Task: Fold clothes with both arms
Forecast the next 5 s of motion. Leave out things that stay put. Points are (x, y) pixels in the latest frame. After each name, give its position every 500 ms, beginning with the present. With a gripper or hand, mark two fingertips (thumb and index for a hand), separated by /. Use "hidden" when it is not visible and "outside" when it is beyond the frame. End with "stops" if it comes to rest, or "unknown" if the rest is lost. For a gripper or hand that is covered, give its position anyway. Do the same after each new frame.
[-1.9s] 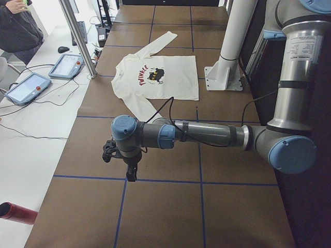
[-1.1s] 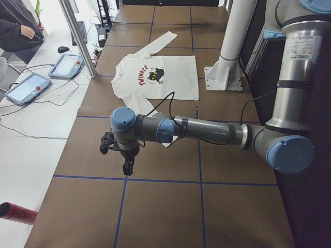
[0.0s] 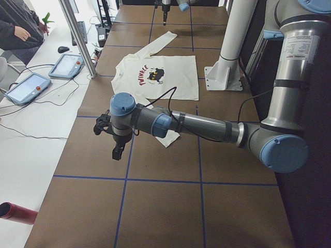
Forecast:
human hand on the left: (28, 34)/(26, 40) (25, 32)/(23, 39) (22, 37)/(20, 44) (19, 42)/(18, 49) (16, 48)/(15, 53) (25, 48)/(23, 54) (19, 58)/(17, 64) outside outside outside outside
human hand on the right: (44, 27)/(48, 32) (44, 29)/(48, 34) outside outside outside (35, 32)/(38, 35) outside outside (10, 27)/(16, 27) outside outside
robot's right gripper: (168, 32)/(168, 27) (170, 34)/(170, 30) (172, 35)/(172, 30) (173, 36)/(173, 31) (173, 36)/(173, 34) (172, 35)/(172, 35) (160, 33)/(160, 33) (136, 40)/(136, 40) (131, 52)/(131, 52) (141, 68)/(141, 68) (145, 70)/(145, 70)

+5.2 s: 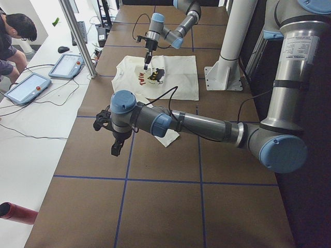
robot's left gripper: (118, 154)/(126, 137) (118, 153)/(126, 137) (120, 141)/(126, 125) (141, 122)/(141, 109) (159, 131)/(155, 119) (162, 145)/(158, 132) (167, 146)/(163, 134) (169, 146)/(166, 134) (170, 146)/(167, 135) stops
robot's right gripper: (146, 71)/(146, 71) (153, 77)/(152, 76) (149, 75)/(149, 73) (138, 58)/(140, 54) (137, 42)/(138, 36) (137, 39)/(138, 33) stops

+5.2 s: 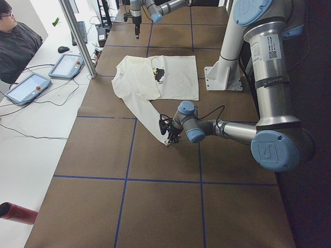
cream long-sleeve shirt: (154, 85) (154, 84) (154, 84) (154, 82) (154, 81) (155, 79) stops
robot's left gripper: (170, 143)/(169, 138) (169, 136)/(169, 136) (168, 124)/(168, 124) (155, 97)/(155, 97) (147, 69)/(147, 69) (151, 49)/(151, 49) (160, 49)/(160, 49) (163, 53)/(162, 47) (162, 57)/(161, 47) (154, 65)/(155, 55) (152, 77)/(155, 67)
robot's right gripper: (138, 40)/(139, 34) (139, 40)/(139, 34) (140, 39)/(140, 33) (142, 36)/(143, 30) (143, 34)/(144, 29) (143, 34)/(145, 28) (143, 34)/(145, 28) (143, 34)/(144, 28) (146, 35)/(147, 30) (158, 41)/(160, 36) (172, 50)/(174, 45)

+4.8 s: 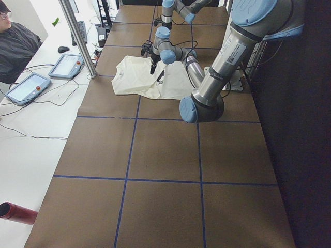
robot's left gripper: (152, 73)/(154, 64) (154, 75)/(158, 66) (157, 73)/(160, 64) (159, 72)/(162, 62) (160, 72)/(163, 62) (162, 72)/(164, 62) (162, 71)/(165, 62) (164, 72)/(166, 63) (182, 82)/(181, 72) (194, 92)/(191, 84) (197, 98)/(195, 89)
robot's right gripper: (165, 45)/(167, 40) (182, 56)/(184, 51) (192, 60)/(194, 55) (193, 59)/(195, 53) (193, 59)/(195, 54) (194, 59)/(195, 55) (195, 58)/(195, 57) (194, 56)/(194, 56) (191, 53)/(191, 53) stops

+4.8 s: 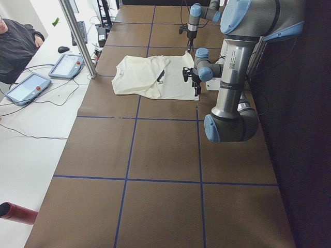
cream long-sleeve shirt: (156, 76) (156, 76) (156, 76) (156, 76) (156, 75) (157, 75) (161, 74) (165, 73) (165, 73) (160, 74) (155, 75)
human hand on the right: (36, 42)/(39, 47) (27, 36)/(25, 36) (17, 29)/(10, 24) (16, 26)/(9, 20) (17, 23)/(11, 18) (17, 20)/(13, 16) (19, 18)/(15, 13) (20, 15)/(17, 10) stops
robot's left gripper: (196, 96)/(194, 88) (197, 99)/(195, 91) (197, 102)/(195, 95) (197, 100)/(195, 97) (196, 96)/(196, 96) (197, 88)/(197, 88) (200, 81)/(200, 80) (207, 78)/(207, 78) (203, 75)/(203, 75) (172, 78)/(172, 78) (152, 81)/(152, 81)
robot's right gripper: (189, 53)/(189, 53) (189, 53)/(189, 53) (189, 53)/(189, 53) (189, 52)/(189, 52) (189, 52)/(189, 52) (189, 48)/(189, 48) (199, 41)/(199, 41) (207, 40)/(207, 40) (197, 38)/(197, 38) (173, 38)/(173, 38) (153, 40)/(153, 40)

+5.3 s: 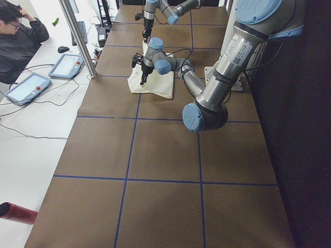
cream long-sleeve shirt: (152, 75) (151, 75) (151, 75) (151, 76) (151, 76) (151, 77) (151, 77) (151, 76) (152, 76) (160, 71) (170, 66)
human hand on the right: (22, 16)/(19, 9) (22, 16)/(19, 9) (22, 16)/(19, 10) (23, 16)/(20, 10) (23, 16)/(20, 10) (24, 16)/(21, 11) (25, 17)/(22, 12) (25, 18)/(22, 13) (26, 18)/(23, 14) (29, 18)/(26, 14) (33, 18)/(31, 14)
robot's left gripper: (141, 85)/(141, 85) (135, 92)/(135, 92) (133, 90)/(133, 90) (134, 91)/(134, 90) (134, 91)/(136, 83) (137, 83)/(139, 73) (139, 82)/(141, 72) (139, 83)/(141, 73) (139, 83)/(141, 73) (139, 82)/(141, 73) (144, 82)/(146, 72)
robot's right gripper: (145, 43)/(145, 43) (142, 47)/(142, 47) (142, 49)/(142, 48) (143, 50)/(143, 50) (142, 50)/(145, 48) (157, 51)/(160, 47) (166, 56)/(168, 52) (168, 57)/(169, 55) (172, 53)/(172, 53) (194, 48)/(194, 48) (200, 48)/(200, 45)

